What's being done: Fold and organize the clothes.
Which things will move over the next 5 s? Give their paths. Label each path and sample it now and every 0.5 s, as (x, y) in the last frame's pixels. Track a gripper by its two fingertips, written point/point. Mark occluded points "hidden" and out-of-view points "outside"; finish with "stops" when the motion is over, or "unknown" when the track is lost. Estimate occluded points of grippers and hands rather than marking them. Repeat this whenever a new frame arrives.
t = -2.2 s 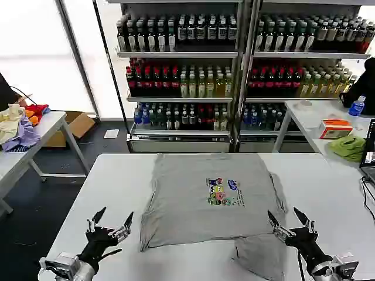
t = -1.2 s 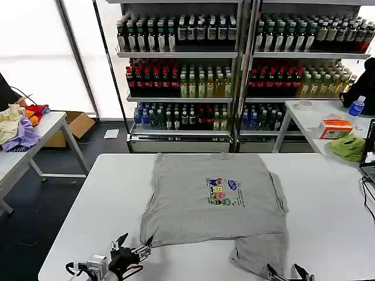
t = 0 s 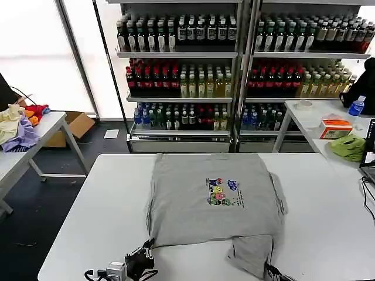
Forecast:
gray shirt: (216, 205) (210, 208) (207, 206) (207, 196) (206, 190) (206, 190) (206, 190) (207, 190) (207, 192) (204, 200) (197, 216)
robot's left gripper: (154, 239)/(154, 239) (143, 239)/(143, 239) (139, 225)/(139, 225) (142, 209)/(145, 209) (132, 193)/(150, 195) (124, 195)/(142, 197) (138, 210)/(150, 211) (148, 212)/(148, 212) (142, 213)/(143, 213) (136, 222)/(136, 222) (112, 251)/(135, 251)
robot's right gripper: (262, 260)/(262, 260) (251, 258)/(251, 258) (259, 224)/(259, 224) (269, 193)/(269, 193) (249, 184)/(269, 183) (256, 199)/(277, 197) (269, 212)/(269, 212) (268, 216)/(268, 216) (269, 219)/(269, 219) (268, 227)/(268, 227) (251, 251)/(273, 247)

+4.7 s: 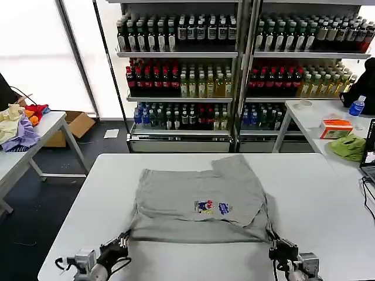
gray shirt: (203, 205) (194, 224) (194, 224) (194, 224) (194, 224) (194, 224) (194, 224) (194, 224) (195, 224) (196, 228) (198, 239)
robot's left gripper: (130, 233)/(130, 233) (107, 255)/(130, 255) (90, 242)/(114, 242) (110, 200)/(130, 202) (126, 187)/(143, 190) (136, 185)/(138, 185) (139, 190)/(139, 190) (142, 189)/(142, 189) (138, 182)/(139, 182) (134, 190)/(134, 190) (126, 216)/(142, 222)
robot's right gripper: (266, 236)/(266, 236) (252, 251)/(275, 246) (259, 217)/(280, 213) (242, 178)/(259, 174) (232, 167)/(247, 164) (235, 170)/(235, 170) (230, 171)/(230, 171) (231, 167)/(231, 167) (238, 166)/(238, 166) (251, 179)/(251, 179) (261, 210)/(266, 209)

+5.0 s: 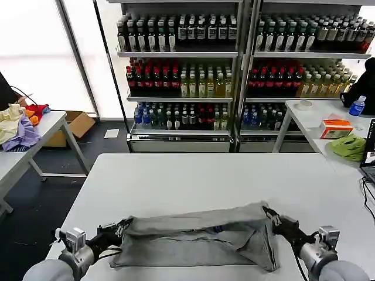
gray shirt: (198, 239) (198, 240) (198, 240) (198, 240) (199, 240) (176, 236) (156, 233) (141, 229) (139, 229) (145, 231) (146, 233)
robot's left gripper: (126, 216)/(142, 222) (115, 223)/(135, 230) (109, 227)/(131, 228) (124, 237)/(125, 237) (131, 243)/(131, 243) (113, 227)/(113, 227) (55, 211)/(56, 211) (50, 188)/(51, 188) (119, 190)/(119, 190) (151, 212)/(170, 215) (160, 219)/(180, 224)
robot's right gripper: (261, 210)/(266, 209) (267, 218)/(288, 215) (267, 205)/(289, 202) (262, 207)/(284, 204) (261, 208)/(282, 206) (262, 208)/(283, 205) (261, 207)/(282, 204) (269, 206)/(291, 204) (271, 207)/(293, 207) stops

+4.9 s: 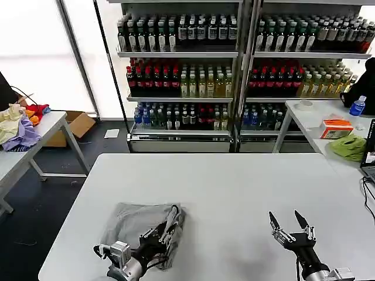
gray shirt: (146, 233) (146, 233) (146, 233) (146, 233) (146, 233) (146, 233) (133, 231) (101, 220) (85, 208) (134, 216) (175, 225)
robot's left gripper: (163, 222)/(183, 227) (118, 200)/(140, 203) (97, 216)/(119, 215) (107, 223)/(127, 221) (122, 223)/(123, 223) (124, 223)/(124, 223) (114, 218)/(114, 218) (66, 197)/(66, 197) (67, 180)/(67, 180) (155, 204)/(160, 203) (202, 208)/(220, 205)
robot's right gripper: (271, 209)/(292, 209) (269, 209)/(291, 208) (267, 209)/(289, 207) (266, 210)/(287, 209) (267, 210)/(289, 209) (268, 210)/(289, 209) (270, 210)/(292, 209) (271, 210)/(292, 209) (272, 212)/(294, 211) (271, 216)/(293, 215) (255, 217)/(276, 216)

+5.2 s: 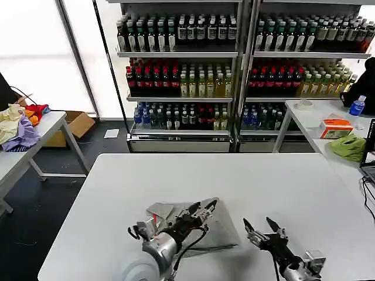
gray shirt: (192, 229) (189, 229) (190, 231) (219, 232) (237, 231) stops
robot's left gripper: (200, 204)/(219, 202) (151, 190)/(169, 188) (130, 188)/(149, 186) (121, 189)/(140, 185) (123, 187)/(142, 184) (122, 189)/(141, 186) (124, 191)/(143, 188) (121, 192)/(139, 188) (121, 193)/(139, 190) (118, 193)/(137, 190) (114, 193)/(135, 191)
robot's right gripper: (243, 216)/(262, 215) (215, 220)/(215, 220) (215, 226)/(215, 226) (241, 229)/(259, 228) (260, 215)/(281, 214) (253, 217)/(274, 216) (248, 213)/(269, 211) (245, 219)/(265, 217) (245, 220)/(265, 219) (275, 200)/(299, 198) (312, 198)/(337, 198)

